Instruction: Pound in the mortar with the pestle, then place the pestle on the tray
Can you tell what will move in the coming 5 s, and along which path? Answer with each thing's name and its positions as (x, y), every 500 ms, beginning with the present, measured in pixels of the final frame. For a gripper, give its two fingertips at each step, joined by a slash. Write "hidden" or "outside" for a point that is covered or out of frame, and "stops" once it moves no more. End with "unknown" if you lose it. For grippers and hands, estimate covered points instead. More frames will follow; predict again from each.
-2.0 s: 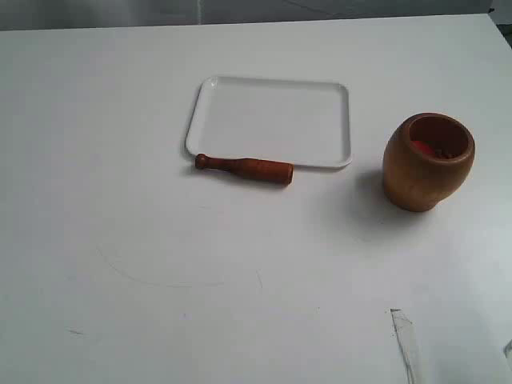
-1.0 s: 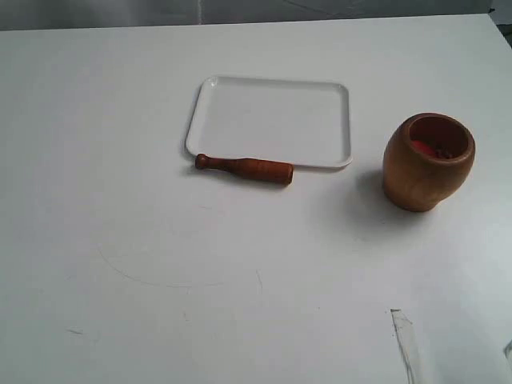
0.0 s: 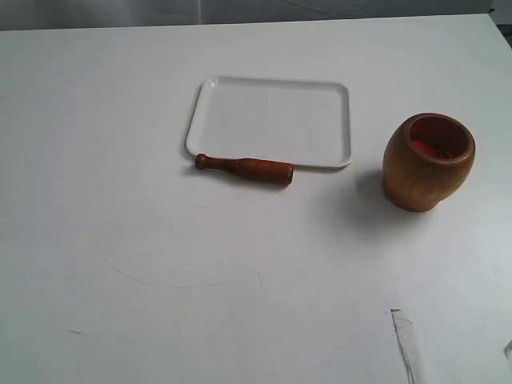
brown wooden pestle: (246, 169) (246, 169) (246, 169) (246, 169) (246, 169) (246, 169) (246, 169) (249, 179) (249, 185) (249, 185) (348, 165)
robot's right gripper: outside (286, 35)/(286, 35) (189, 138)/(189, 138) (186, 175)/(186, 175) (175, 196)/(185, 162) (171, 209)/(181, 176) (169, 210)/(179, 178) (175, 216)/(184, 186) (179, 215)/(184, 197) (182, 213)/(185, 200) (193, 76)/(203, 61)

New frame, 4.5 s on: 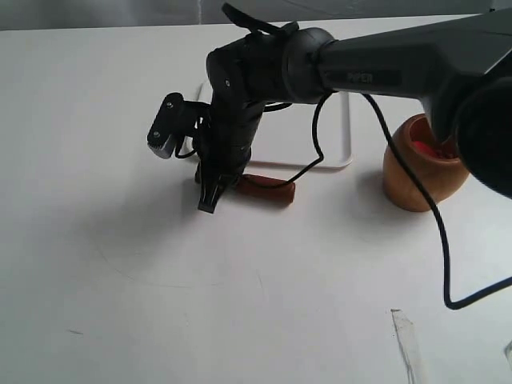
brown wooden pestle: (249, 185) (355, 164) (462, 143) (458, 121) (358, 156) (327, 238) hidden hidden hidden (509, 123) (449, 157)
robot's right gripper: (181, 211)/(185, 198) (202, 70)/(213, 56) (401, 27)/(424, 21) (454, 40)/(478, 37) (188, 152)/(206, 134) (342, 111)/(360, 107) (428, 104)/(450, 97) outside (396, 102)/(415, 87) (490, 37)/outside (286, 144)/(302, 134)

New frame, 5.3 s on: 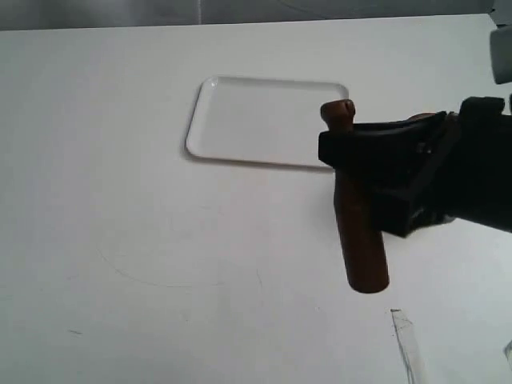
brown wooden pestle: (355, 202) (307, 328) (357, 228) (407, 128) (464, 42) (459, 76) (459, 100) (480, 82) (501, 64) (454, 107) (486, 75)
robot's right gripper: (277, 163)/(292, 154) (213, 337)/(223, 313) outside (359, 97)/(376, 89) outside (447, 6)/(467, 8) (402, 82)/(419, 81) (392, 90)/(409, 89) outside (395, 82)/(413, 80) outside

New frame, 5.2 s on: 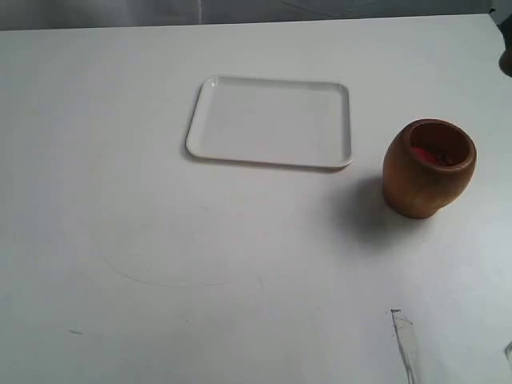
brown wooden pestle: (509, 53) (434, 121) hidden (459, 70) (434, 119) (385, 70) (336, 20) (313, 69) (289, 117) (279, 128) (268, 135)
robot's right gripper: outside (386, 92)/(403, 89) outside (402, 18)/(423, 13) (381, 88)/(398, 83) (403, 13)/(424, 10) outside (219, 86)/(230, 81) (225, 125)/(241, 117) (232, 19)/(236, 17) outside

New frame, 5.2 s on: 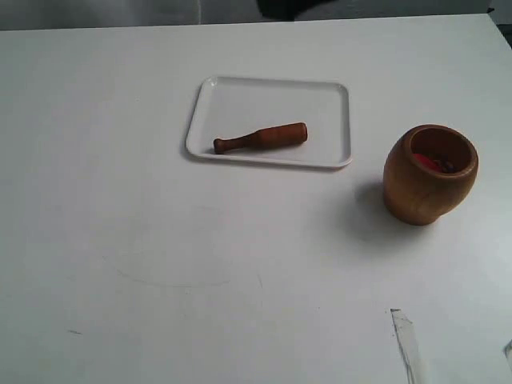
robot's right gripper: outside (354, 42)/(354, 42) (363, 243)/(363, 243) (362, 246)/(362, 246) outside outside outside outside outside stops

